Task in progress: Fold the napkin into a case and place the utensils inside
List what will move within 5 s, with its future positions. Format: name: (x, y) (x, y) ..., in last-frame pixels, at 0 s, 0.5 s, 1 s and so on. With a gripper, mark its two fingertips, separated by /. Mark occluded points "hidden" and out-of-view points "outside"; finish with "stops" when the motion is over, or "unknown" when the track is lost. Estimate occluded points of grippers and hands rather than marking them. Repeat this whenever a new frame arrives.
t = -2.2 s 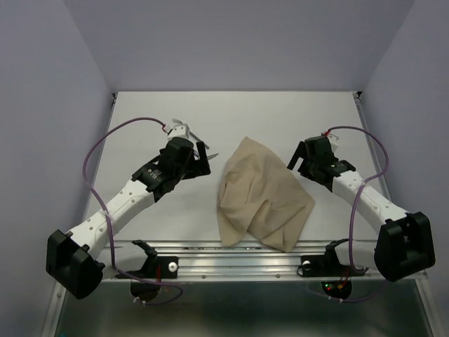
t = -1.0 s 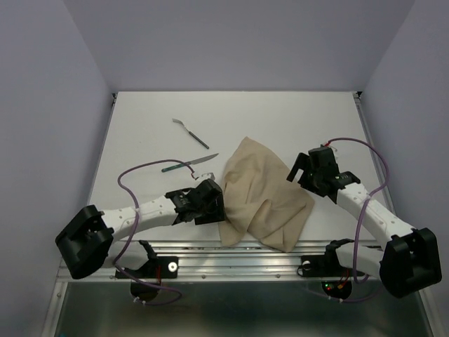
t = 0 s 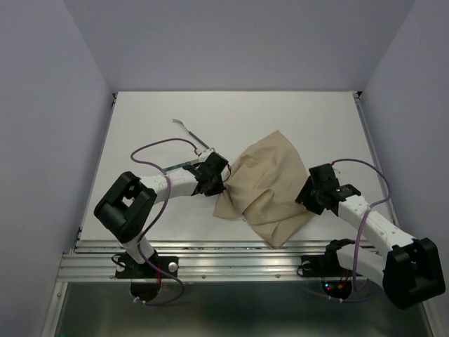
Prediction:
robot's left gripper: (220, 191)/(220, 191) (212, 192)/(224, 190) (204, 206)/(217, 204) (213, 209)/(225, 208) (225, 206)/(225, 206) (219, 198)/(219, 198) stops
robot's right gripper: (296, 201)/(306, 207) (299, 207)/(302, 209) (299, 204)/(299, 204) (299, 202)/(299, 202) (300, 202)/(300, 202) (299, 201)/(305, 205) (296, 201)/(304, 206) (290, 201)/(305, 212) (290, 205)/(300, 212) (291, 208)/(298, 214) (300, 206)/(300, 206)

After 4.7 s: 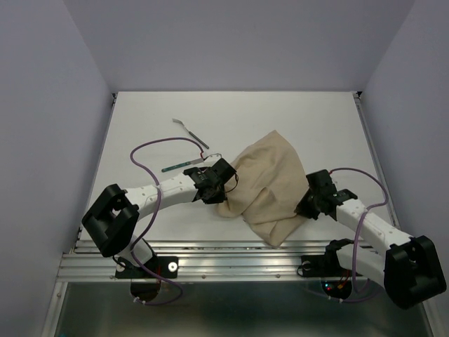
beige cloth napkin: (269, 189) (274, 182) (264, 126) (261, 98) (289, 127) (279, 162) (276, 169) (277, 159) (278, 162) (279, 170) (279, 175)
robot's left gripper: (219, 200)/(219, 200) (217, 185)/(217, 185) (201, 83)/(201, 83) (173, 52)/(173, 52) (175, 63)/(175, 63) (216, 108)/(216, 108) (225, 119)/(225, 119) (219, 110)/(219, 110) (221, 130)/(221, 130) (220, 148)/(220, 148) (220, 172)/(220, 172)
robot's right gripper: (296, 211)/(296, 211) (306, 179)/(306, 179) (332, 92)/(332, 92) (399, 55)/(399, 55) (442, 61)/(442, 61) (355, 90)/(355, 90) (328, 101)/(328, 101) (322, 94)/(322, 94) (331, 109)/(331, 109) (334, 146)/(334, 146) (334, 170)/(334, 170)

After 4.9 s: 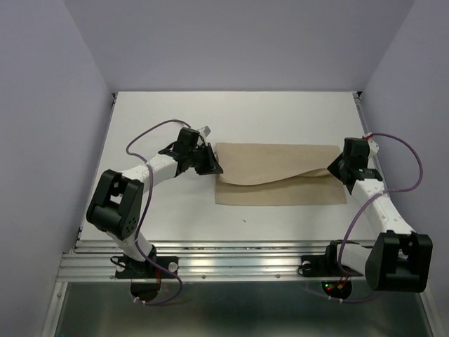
beige cloth napkin: (279, 174) (278, 177) (278, 179) (277, 183) (275, 185) (275, 185) (276, 183) (264, 176) (255, 171) stops
robot's left gripper: (221, 170)/(221, 170) (218, 177)/(218, 177) (217, 179)/(217, 179) (219, 180)/(219, 180) (216, 197)/(222, 196) (217, 174)/(229, 171) (219, 181)/(230, 178) (206, 170)/(215, 166) (196, 164)/(206, 160) (186, 178)/(197, 173) (187, 191)/(194, 188)
robot's right gripper: (334, 167)/(334, 167) (332, 178)/(332, 178) (331, 181)/(331, 181) (334, 174)/(334, 174) (326, 179)/(338, 190) (328, 163)/(338, 172) (319, 177)/(324, 180) (304, 175)/(308, 178) (298, 164)/(304, 167) (311, 156)/(318, 160) (311, 162)/(318, 166)

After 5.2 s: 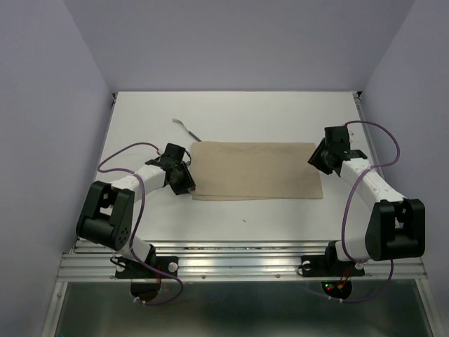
robot's left gripper: (188, 191)/(194, 188) (192, 190)/(193, 189) (193, 188)/(193, 188) (195, 179)/(195, 179) (196, 180)/(196, 180) (196, 181)/(196, 181) (198, 177)/(198, 177) (198, 178)/(198, 178) (198, 179)/(198, 179) (198, 179)/(198, 179) (202, 168)/(202, 168)
robot's right gripper: (311, 162)/(318, 166) (311, 164)/(318, 168) (308, 172)/(321, 180) (314, 185)/(323, 193) (317, 193)/(325, 201) (321, 197)/(321, 197) (322, 191)/(322, 191) (319, 190)/(323, 194) (319, 192)/(320, 193) (322, 187)/(322, 187) (325, 168)/(325, 168)

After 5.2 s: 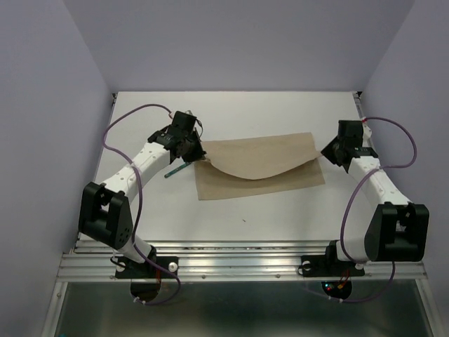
beige cloth napkin: (259, 166) (260, 167) (260, 168) (260, 168) (258, 172) (259, 172) (257, 175) stops
robot's left gripper: (204, 157)/(204, 157) (204, 177)/(204, 177) (205, 186)/(205, 186) (205, 168)/(205, 168) (202, 199)/(202, 199) (203, 181)/(203, 181) (202, 207)/(202, 207) (202, 206)/(202, 206) (202, 196)/(202, 196) (202, 205)/(203, 204) (200, 186)/(212, 182)
robot's right gripper: (326, 153)/(326, 153) (324, 166)/(324, 166) (326, 168)/(326, 168) (333, 154)/(333, 154) (328, 177)/(328, 177) (334, 162)/(334, 162) (331, 174)/(331, 174) (330, 177)/(330, 177) (333, 173)/(333, 173) (330, 175)/(332, 177) (324, 155)/(329, 159)

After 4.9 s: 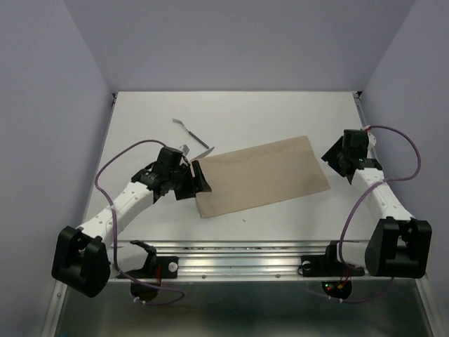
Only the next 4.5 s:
beige cloth napkin: (257, 177) (257, 177) (261, 185) (265, 194) (267, 199) (267, 199) (267, 198) (267, 198) (268, 197) (270, 194)
robot's left gripper: (196, 194)/(211, 189) (213, 170)/(223, 166) (222, 160)/(231, 156) (227, 176)/(236, 173) (241, 168)/(250, 165) (249, 171)/(254, 170) (249, 172)/(251, 171) (249, 171)/(251, 171) (241, 171)/(244, 171) (205, 171)/(208, 170)
robot's right gripper: (326, 158)/(335, 166) (292, 145)/(293, 146) (268, 149)/(269, 150) (277, 161)/(279, 162) (269, 163)/(270, 164) (257, 169)/(258, 169) (275, 164)/(275, 164) (312, 159)/(312, 159) (318, 158)/(318, 158) (321, 158)/(321, 158)

